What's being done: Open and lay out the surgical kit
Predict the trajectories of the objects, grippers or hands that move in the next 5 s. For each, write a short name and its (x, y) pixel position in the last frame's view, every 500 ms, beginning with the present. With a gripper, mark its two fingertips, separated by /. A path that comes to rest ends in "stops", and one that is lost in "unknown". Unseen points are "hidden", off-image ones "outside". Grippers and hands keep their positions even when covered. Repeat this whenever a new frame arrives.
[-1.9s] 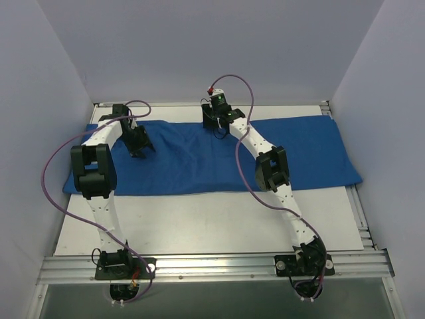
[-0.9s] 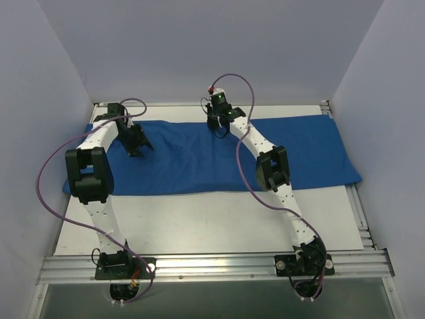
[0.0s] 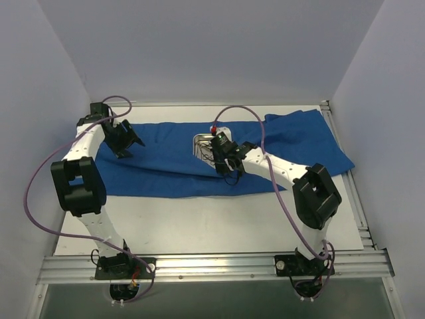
left gripper: (131, 157)/(145, 146) (143, 151)/(157, 142) (151, 148)/(167, 143) (153, 151)/(169, 146) (151, 154)/(167, 149) (155, 156)/(171, 151) (150, 156)/(166, 151) (153, 150)/(169, 145) (156, 148)/(171, 142) (161, 151)/(169, 148) (159, 151)/(165, 150)
right gripper: (221, 174)/(224, 175) (215, 146)/(229, 148) (246, 125)/(259, 129) (250, 128)/(262, 132) (262, 131)/(266, 132) (274, 135)/(277, 135) (277, 145)/(279, 146) (264, 130)/(280, 139) (283, 114)/(300, 124) (280, 124)/(298, 132) (279, 123)/(297, 131)

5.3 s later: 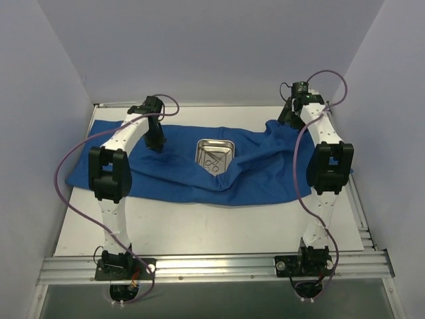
blue surgical drape: (210, 163) (210, 163) (211, 161) (212, 161) (212, 161) (212, 161) (212, 161) (212, 161) (212, 161) (212, 162) (213, 178)
left gripper: (159, 152)/(161, 151) (155, 165)/(158, 164) (151, 164)/(153, 163) (151, 164)/(154, 163) (153, 164)/(155, 163) (153, 163)/(155, 163) (152, 163)/(155, 162) (149, 162)/(152, 161) (135, 169)/(138, 168) (114, 192)/(117, 190) (94, 213)/(112, 195)
right gripper: (279, 122)/(296, 130) (297, 136)/(301, 138) (302, 133)/(305, 134) (279, 119)/(283, 121) (253, 123)/(268, 128) (255, 127)/(266, 130) (258, 134)/(263, 135) (262, 135)/(265, 136) (278, 140)/(281, 141) (313, 173)/(315, 175) (308, 190)/(325, 208)

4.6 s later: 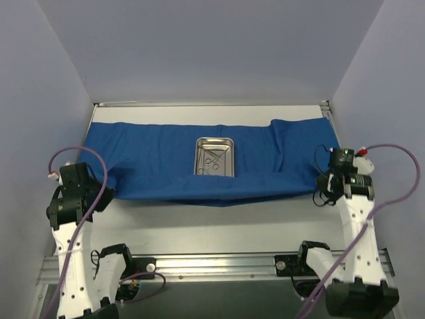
blue surgical drape: (212, 163) (213, 179) (213, 179) (213, 179) (213, 179) (215, 180) (219, 182) (221, 183) (221, 183) (220, 183) (217, 184)
left gripper: (111, 195)/(114, 193) (94, 212)/(114, 193) (104, 192)/(124, 174) (111, 182)/(131, 164) (112, 182)/(133, 164) (114, 186)/(134, 167) (110, 190)/(130, 172) (118, 190)/(133, 179) (132, 190)/(136, 187) (111, 194)/(115, 192) (68, 210)/(87, 195)
right gripper: (317, 182)/(320, 184) (307, 188)/(325, 206) (305, 168)/(321, 182) (302, 158)/(319, 169) (306, 167)/(314, 172) (341, 183)/(344, 185) (321, 172)/(337, 185) (281, 164)/(304, 178) (257, 165)/(279, 173) (255, 165)/(278, 173) (246, 165)/(270, 172)

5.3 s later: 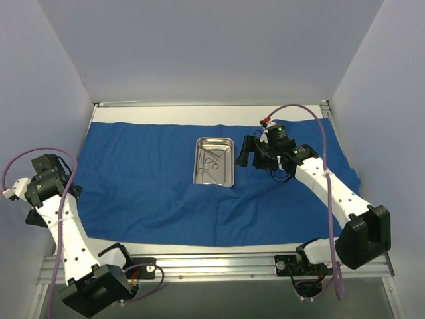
blue surgical drape: (214, 185) (214, 185) (214, 185) (214, 182) (214, 172) (214, 167) (214, 167) (214, 166) stops
steel tray of surgical instruments: (214, 162) (214, 162) (214, 162) (214, 160) (216, 150) (216, 146) (216, 145) (215, 144) stops
left gripper: (43, 225)/(80, 196) (79, 178)/(109, 168) (113, 140)/(135, 139) (122, 148)/(144, 145) (126, 144)/(140, 134) (125, 135)/(141, 124) (144, 141)/(163, 134) (144, 145)/(161, 135) (139, 140)/(153, 127) (124, 143)/(145, 132) (122, 154)/(145, 143)
right gripper: (237, 165)/(262, 169) (261, 141)/(284, 148) (281, 131)/(304, 139) (281, 135)/(304, 143) (280, 123)/(302, 131) (277, 122)/(299, 129) (271, 131)/(294, 138) (269, 128)/(292, 134) (268, 123)/(290, 129) (269, 126)/(293, 133) (256, 158)/(281, 163)

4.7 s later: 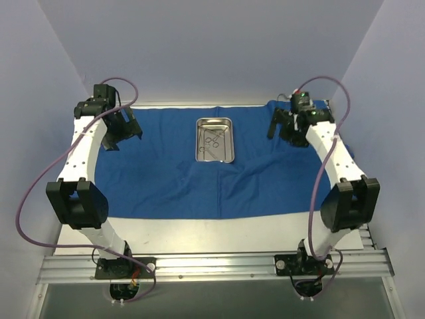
blue surgical drape: (214, 163) (214, 163) (215, 163) (215, 165) (216, 170) (216, 171) (216, 174) (215, 177) (214, 181) stops
left gripper: (118, 150)/(141, 139) (126, 157)/(149, 147) (132, 159)/(155, 150) (138, 155)/(160, 146) (153, 148)/(173, 140) (157, 152)/(175, 144) (156, 153)/(173, 145) (152, 153)/(170, 145) (149, 154)/(167, 145) (145, 146)/(165, 139) (144, 149)/(165, 146)
right gripper: (269, 138)/(294, 146) (245, 175)/(271, 178) (235, 198)/(260, 200) (235, 209)/(261, 211) (228, 222)/(255, 221) (200, 213)/(224, 210) (192, 219)/(215, 214) (189, 229)/(212, 223) (187, 239)/(210, 232) (220, 159)/(244, 161) (254, 140)/(278, 142)

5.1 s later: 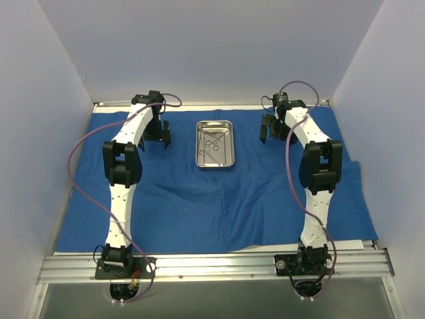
blue surgical drape: (214, 181) (214, 180) (214, 178) (214, 177) (214, 177) (214, 176) stops
steel tray of surgical instruments: (215, 144) (215, 142) (213, 136) (212, 134) (212, 134) (213, 132) (214, 127) stops
left gripper: (143, 152)/(165, 150) (146, 150)/(165, 147) (142, 141)/(159, 134) (140, 138)/(160, 132) (144, 152)/(166, 150) (146, 159)/(166, 156) (146, 155)/(166, 150) (129, 157)/(150, 152) (121, 172)/(142, 165) (116, 192)/(137, 181) (107, 204)/(126, 190)
right gripper: (262, 143)/(286, 144) (258, 141)/(281, 143) (255, 134)/(277, 137) (257, 132)/(281, 135) (261, 144)/(285, 146) (260, 152)/(285, 154) (260, 143)/(284, 146) (262, 152)/(287, 156) (267, 173)/(292, 178) (258, 185)/(284, 190) (231, 175)/(258, 178)

